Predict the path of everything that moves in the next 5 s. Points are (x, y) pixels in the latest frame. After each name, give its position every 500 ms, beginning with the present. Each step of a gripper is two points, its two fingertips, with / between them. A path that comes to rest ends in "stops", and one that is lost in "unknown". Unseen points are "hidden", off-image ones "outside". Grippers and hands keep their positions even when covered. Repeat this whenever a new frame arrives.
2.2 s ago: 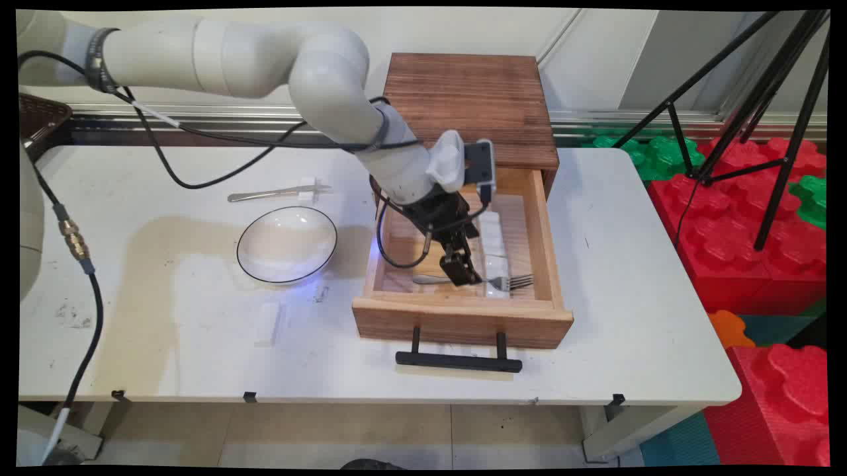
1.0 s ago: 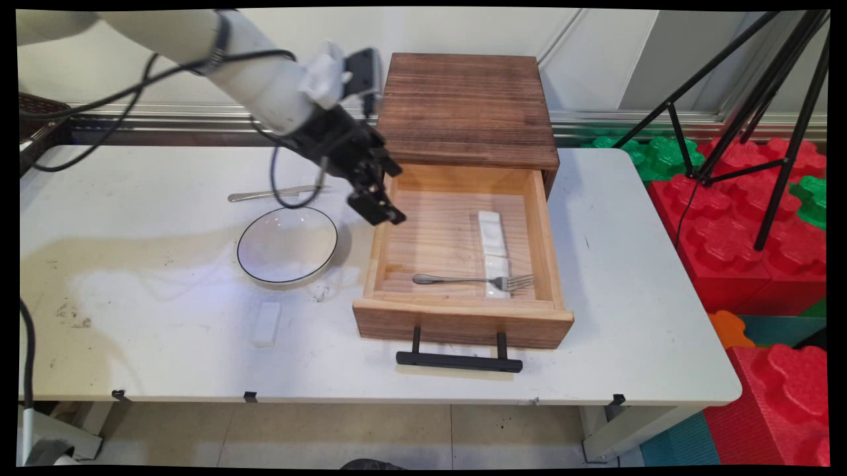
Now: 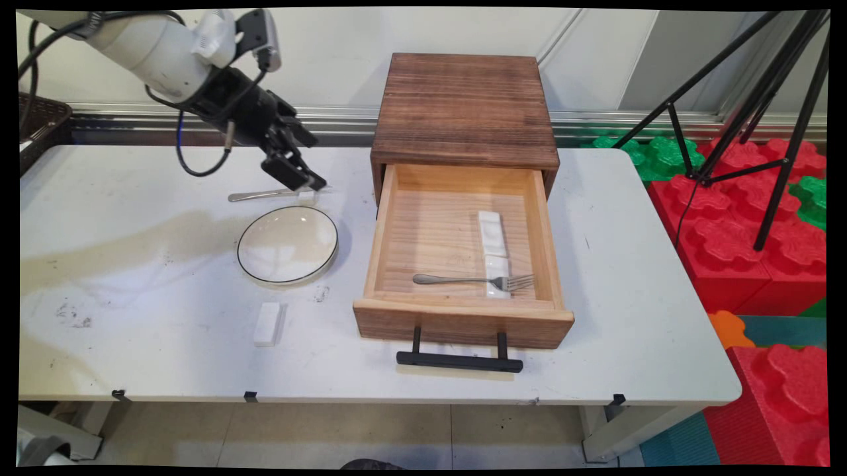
robot gripper: (323, 185)/(315, 141) (284, 174)/(275, 132) (271, 170)/(266, 129) (260, 167)/(258, 127) (254, 165)/(256, 127) (265, 169)/(267, 133) (272, 180)/(274, 145) (277, 192)/(278, 158) (281, 201)/(282, 167) (284, 199)/(285, 178) (287, 196)/(287, 189)

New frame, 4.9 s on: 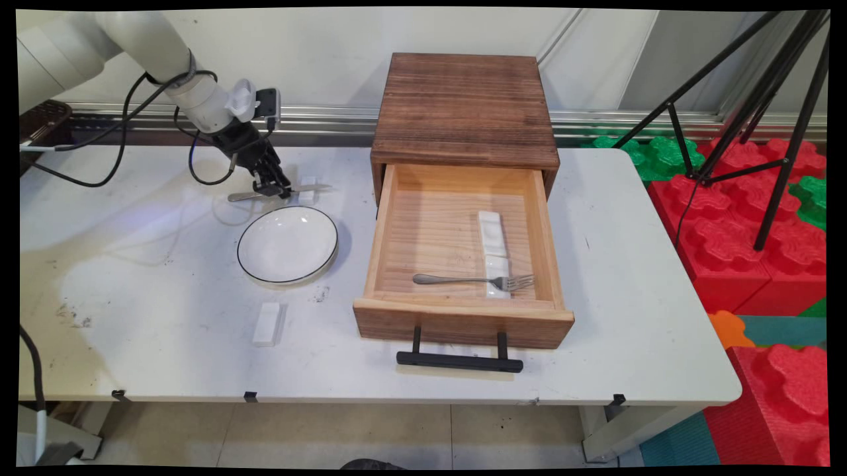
silver table knife: (278, 193) (275, 193) (266, 184) (251, 159) (252, 125) (276, 107) (308, 101) (370, 111) (425, 118) (452, 146) (466, 179)
robot gripper: (287, 196)/(287, 189) (283, 196)/(285, 189) (275, 187)/(277, 181) (260, 162)/(262, 156) (261, 128)/(263, 121) (283, 111)/(285, 104) (315, 106)/(317, 99) (374, 118)/(377, 109) (427, 126)/(431, 116) (456, 153)/(459, 145) (469, 186)/(471, 178)

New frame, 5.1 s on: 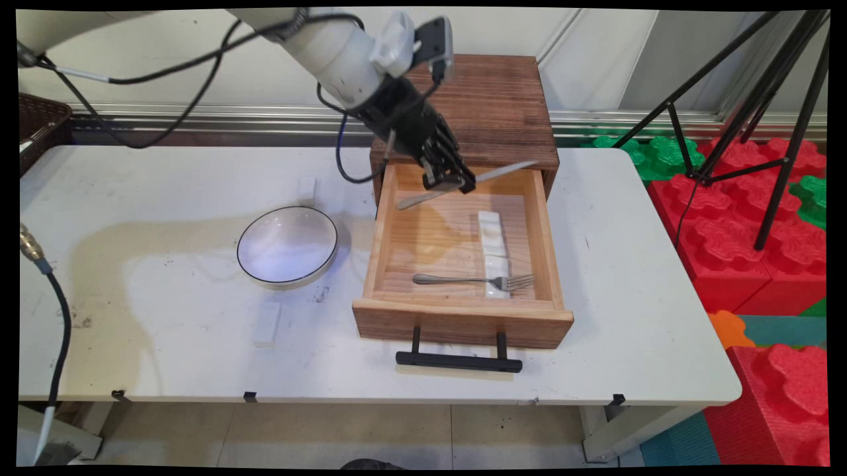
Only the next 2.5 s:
silver table knife: (467, 184) (467, 204) (464, 217) (461, 225) (460, 231) (462, 235)
robot gripper: (470, 190)/(472, 182) (471, 210)/(472, 203) (467, 222)/(468, 216) (466, 230)/(467, 223) (464, 238)/(465, 222) (464, 246)/(463, 208)

